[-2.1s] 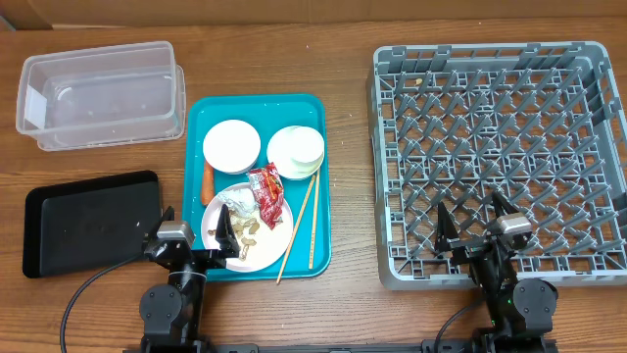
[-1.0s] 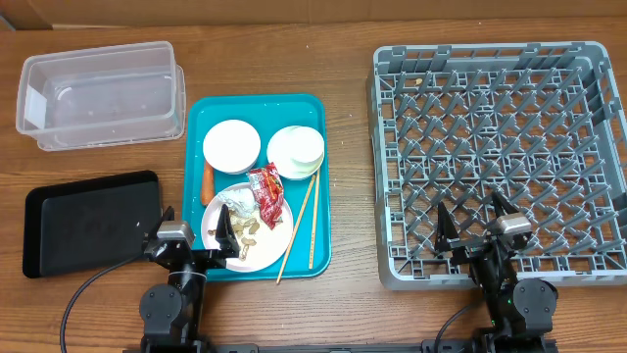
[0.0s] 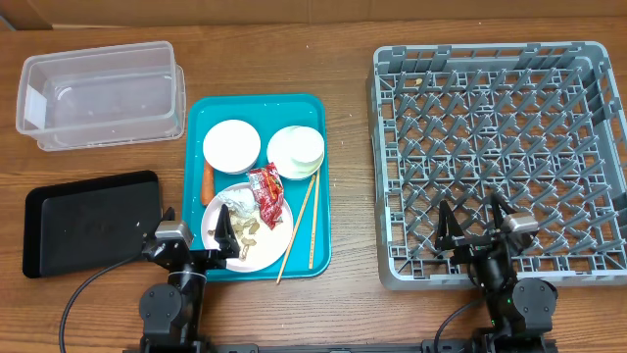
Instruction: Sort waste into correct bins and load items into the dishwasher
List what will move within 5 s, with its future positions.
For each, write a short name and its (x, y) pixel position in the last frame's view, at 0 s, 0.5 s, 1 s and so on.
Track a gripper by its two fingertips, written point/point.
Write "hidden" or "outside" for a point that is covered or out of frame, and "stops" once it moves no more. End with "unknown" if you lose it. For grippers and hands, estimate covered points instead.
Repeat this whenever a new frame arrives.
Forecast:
crumpled white napkin: (238, 201) (238, 201) (238, 201) (237, 199) (234, 195) (202, 161) (163, 120) (132, 87) stops
red snack wrapper: (266, 194) (266, 194) (266, 194) (267, 194) (268, 195) (268, 195) (267, 196) (266, 196) (267, 196) (268, 194) (247, 157)
robot's left gripper: (174, 210)/(224, 207) (164, 202)/(218, 194) (189, 206)/(236, 192) (214, 207)/(245, 196) (229, 198)/(229, 198) (178, 98)/(178, 98) (125, 80)/(150, 68) (243, 177)/(273, 171) (247, 204)/(273, 199) (255, 206)/(262, 205) (242, 159)/(242, 159)
robot's right gripper: (443, 202)/(489, 196) (456, 187)/(505, 191) (452, 186)/(503, 197) stops

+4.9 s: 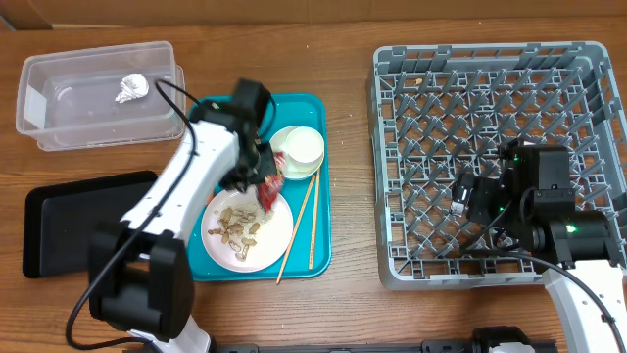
red snack wrapper: (270, 183) (152, 54) (134, 109) (134, 109) (134, 109) (134, 109) (134, 109) (134, 109) (134, 109) hidden hidden
white cup: (305, 146) (305, 146) (305, 146) (305, 146) (298, 140) (339, 125) (380, 133) (395, 137) (422, 139) (562, 204) (588, 214)
robot's left gripper: (254, 183)/(254, 183) (139, 71)/(139, 71) (136, 93)/(151, 83) (272, 134)/(299, 130) (287, 147)/(288, 147) (316, 123)/(317, 123) (370, 136)/(371, 136) (382, 137)/(383, 136) (320, 142)/(337, 140) (204, 134)/(229, 129) (202, 134)/(228, 129)
robot's right gripper: (454, 189)/(505, 201) (454, 188)/(505, 201) (454, 188)/(505, 201) (454, 189)/(505, 201) (454, 189)/(505, 202) (433, 145)/(478, 150) (395, 154)/(410, 134) (398, 154)/(405, 138) (417, 149)/(436, 148) (575, 194)/(600, 222) (589, 205)/(611, 234)

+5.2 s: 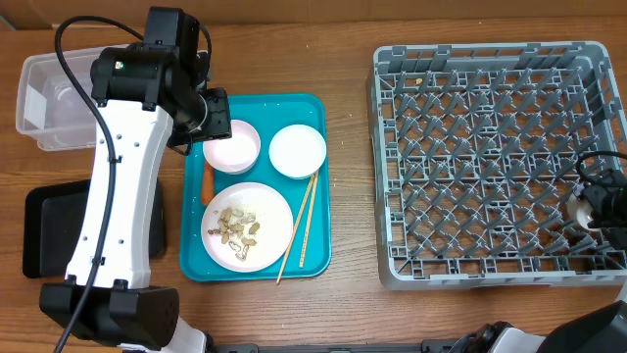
white bowl: (298, 152) (298, 152) (298, 152) (298, 152) (308, 143) (361, 98) (413, 53) hidden (585, 110) (562, 109) (530, 110)
robot's left gripper: (202, 134)/(227, 129) (202, 134)/(228, 129) (200, 134)/(230, 129) (154, 149)/(185, 138) (115, 160)/(146, 141) (115, 160)/(146, 141) (115, 159)/(146, 140) (114, 157)/(145, 138) stops
robot's right gripper: (581, 196)/(606, 230) (571, 192)/(602, 234) (436, 147)/(469, 154) (325, 152)/(364, 142) (310, 148)/(333, 144) (324, 152)/(324, 152) (464, 61)/(465, 61) outside (587, 119)/(587, 119) (557, 122)/(562, 124) (510, 121)/(538, 129)

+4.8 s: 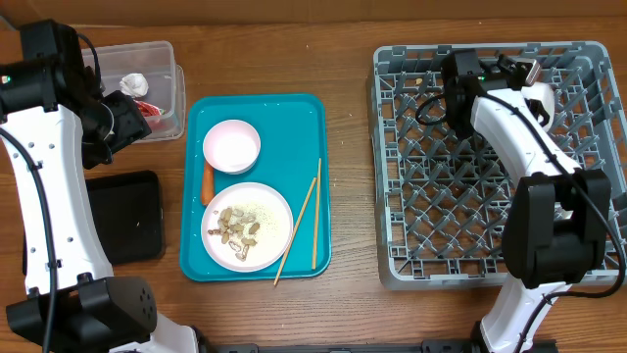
pink bowl: (231, 146) (231, 146) (231, 146) (231, 146) (231, 151) (260, 133) (391, 78) (519, 60) (507, 89) (488, 107) (466, 122)
robot's left gripper: (114, 153)/(146, 134) (111, 159)/(146, 138) (84, 183)/(119, 159) (82, 184)/(116, 160) (82, 184)/(116, 159) (82, 183)/(115, 158) stops
robot's right gripper: (526, 119)/(548, 125) (420, 99)/(457, 104) (250, 140)/(287, 124) (246, 137)/(270, 131) (252, 154)/(265, 151) (283, 134)/(283, 134) (442, 60)/(442, 60) (556, 84)/(556, 84) (523, 103)/(523, 103) (508, 110)/(508, 110) (446, 125)/(465, 123)

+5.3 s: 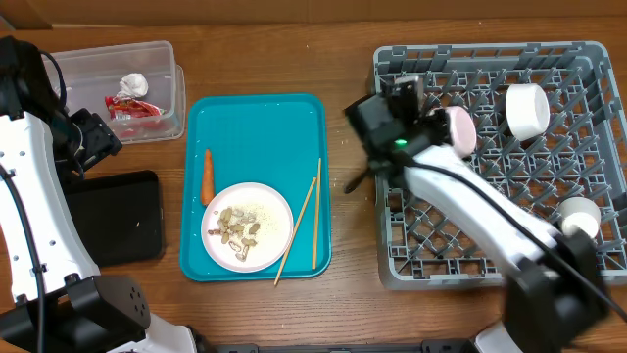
wooden chopstick: (316, 214) (316, 214) (316, 214) (316, 214) (313, 213) (316, 209) (378, 142) (409, 168) (399, 184) (389, 201) (389, 201)
robot's left gripper: (80, 179)/(114, 154) (89, 175)/(123, 151) (107, 167)/(142, 145) stops
robot's right gripper: (414, 125)/(450, 121) (344, 159)/(385, 153) (303, 223)/(328, 221) (305, 243)/(322, 244) (311, 242)/(315, 242) (318, 235)/(318, 235) (378, 178)/(378, 178) (409, 196)/(409, 196) (394, 200)/(407, 199) (321, 158)/(334, 159) (300, 201)/(313, 202)

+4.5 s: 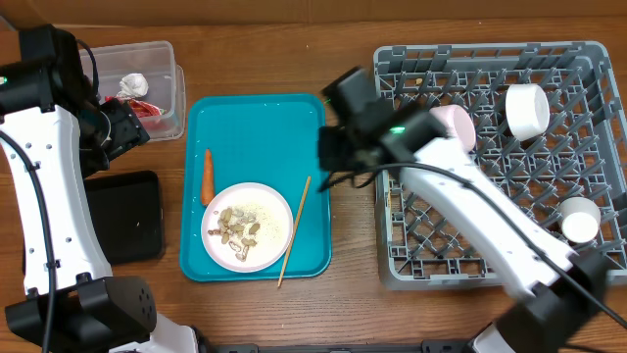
wooden chopstick: (294, 231) (294, 231) (297, 232) (344, 209) (391, 186) (400, 189) (399, 198) (397, 203) (393, 204) stops
robot's left gripper: (107, 165)/(142, 143) (107, 165)/(142, 143) (107, 165)/(142, 143) (107, 165)/(142, 143) (107, 165)/(142, 143) (107, 165)/(143, 143) (108, 165)/(143, 143) (142, 156)/(178, 137) (248, 175)/(285, 167) (276, 211)/(310, 206) (281, 216)/(307, 212)
robot's right gripper: (321, 158)/(334, 159) (300, 201)/(313, 202) (303, 208)/(313, 208) (314, 211)/(315, 211) (385, 144)/(386, 144) (409, 158)/(410, 158) (401, 163)/(409, 163) (403, 147)/(430, 150) (463, 150)/(496, 158) stops

